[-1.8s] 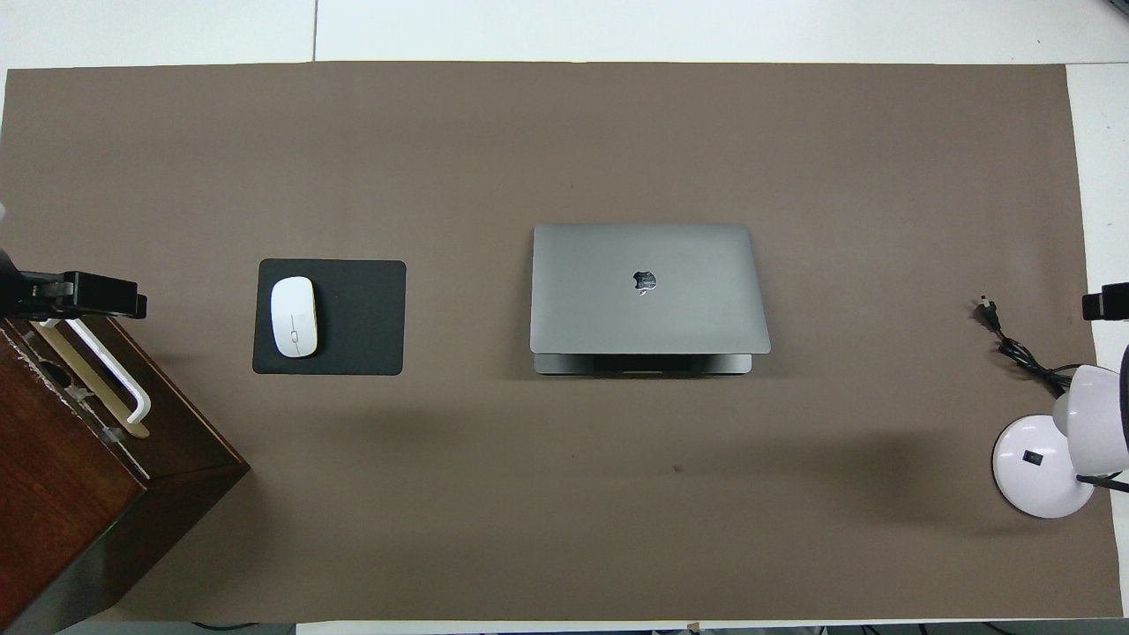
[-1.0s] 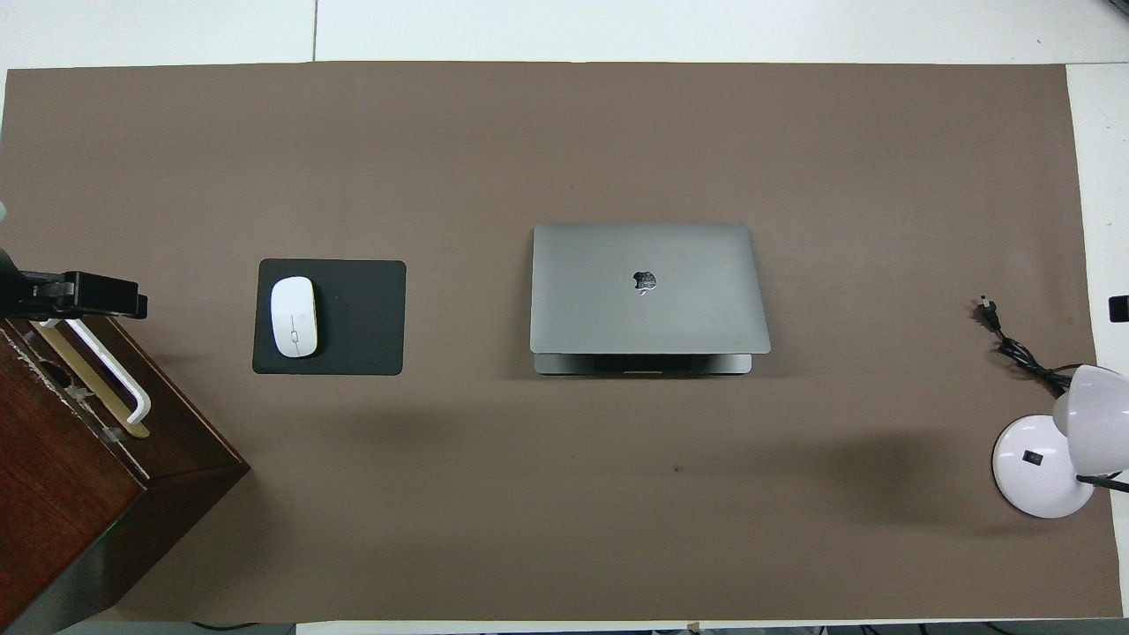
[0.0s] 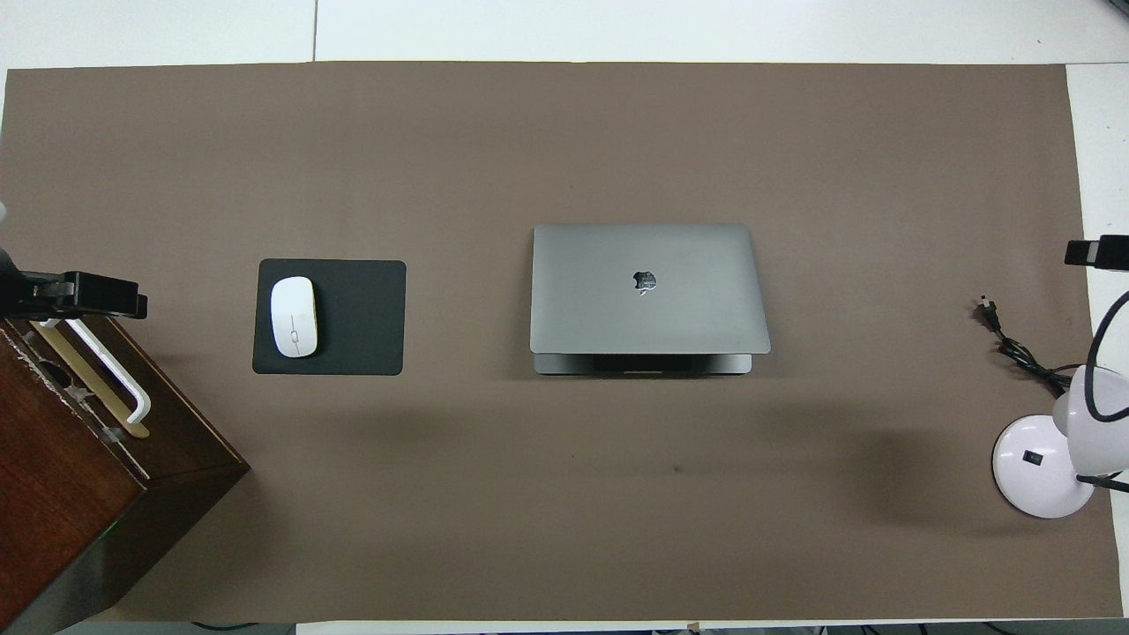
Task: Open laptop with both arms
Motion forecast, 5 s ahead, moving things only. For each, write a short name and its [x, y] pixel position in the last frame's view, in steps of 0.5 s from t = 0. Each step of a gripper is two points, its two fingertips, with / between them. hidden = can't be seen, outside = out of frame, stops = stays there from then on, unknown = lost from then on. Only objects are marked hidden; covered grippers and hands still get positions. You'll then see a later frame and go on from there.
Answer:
robot's left gripper: [137, 305]/[42, 308] [144, 305]/[48, 307] [164, 295]/[69, 309] [172, 283]/[109, 293] [168, 274]/[167, 274] [239, 264]/[238, 264] [311, 295]/[310, 294] [394, 332]/[394, 332] [466, 363]/[466, 363] [513, 386]/[513, 385] [528, 393]/[527, 393]
robot's right gripper: outside/[1074, 250] [1011, 254]/[972, 207] [898, 267]/[886, 195] [848, 285]/[836, 219] [801, 304]/[787, 243] [743, 352]/[723, 293] [726, 392]/[702, 336] [715, 389]/[690, 336] [711, 381]/[686, 330] [717, 365]/[695, 314] [720, 360]/[698, 309]

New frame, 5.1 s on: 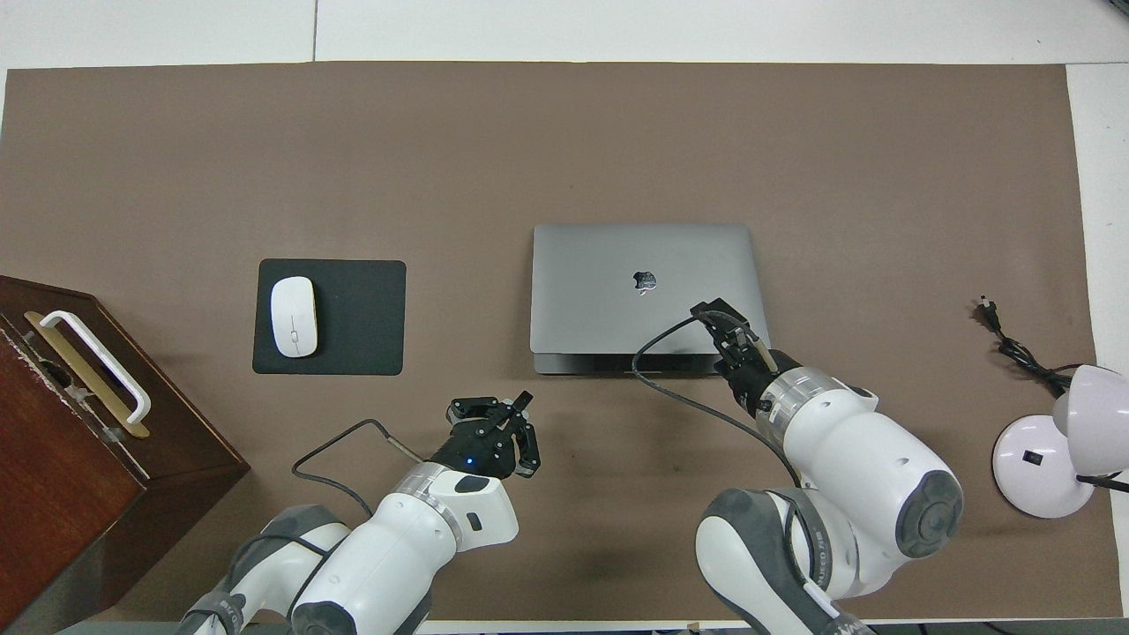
silver laptop: [646, 300] [646, 300] [646, 299] [646, 298] [646, 298] [646, 298] [644, 298] [646, 279] stops
robot's left gripper: [530, 393]/[530, 393] [546, 374]/[546, 374] [556, 358]/[555, 358] stops
robot's right gripper: [720, 360]/[698, 309] [725, 346]/[705, 295] [736, 325]/[716, 274] [727, 299]/[708, 250] [734, 275]/[716, 225] [740, 253]/[723, 200] [739, 224]/[723, 169] [750, 199]/[736, 142] [752, 192]/[736, 136] [870, 182]/[824, 151] [892, 190]/[843, 161]

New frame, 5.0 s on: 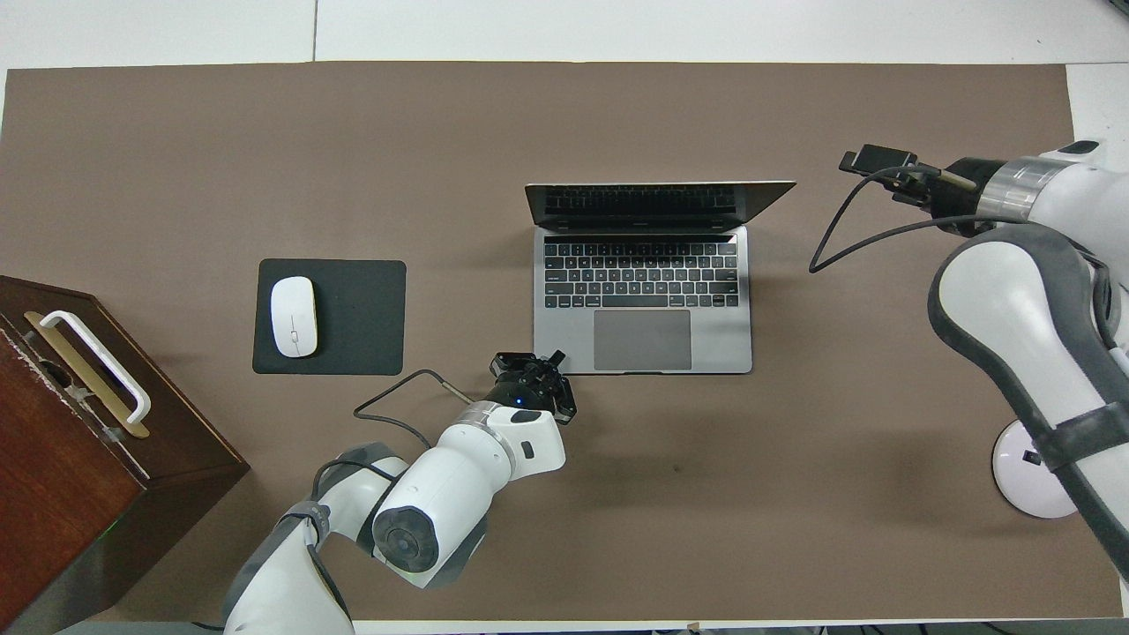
robot's left gripper: [560, 352]/[560, 352] [557, 346]/[556, 346] [562, 332]/[561, 332] [544, 330]/[543, 330] [518, 330]/[517, 330] [455, 299]/[455, 298] [354, 292]/[354, 292] [279, 297]/[243, 289] [212, 289]/[122, 282] [145, 275]/[48, 272] [137, 257]/[40, 256]
robot's right gripper: [894, 190]/[845, 162] [1006, 188]/[938, 172] outside/[1055, 214] outside/[1064, 254] outside/[1084, 246] [1077, 219]/[979, 233] [1024, 216]/[924, 233] [1075, 239]/[967, 257] [1072, 235]/[965, 252] [1077, 237]/[970, 253] [1084, 238]/[977, 253]

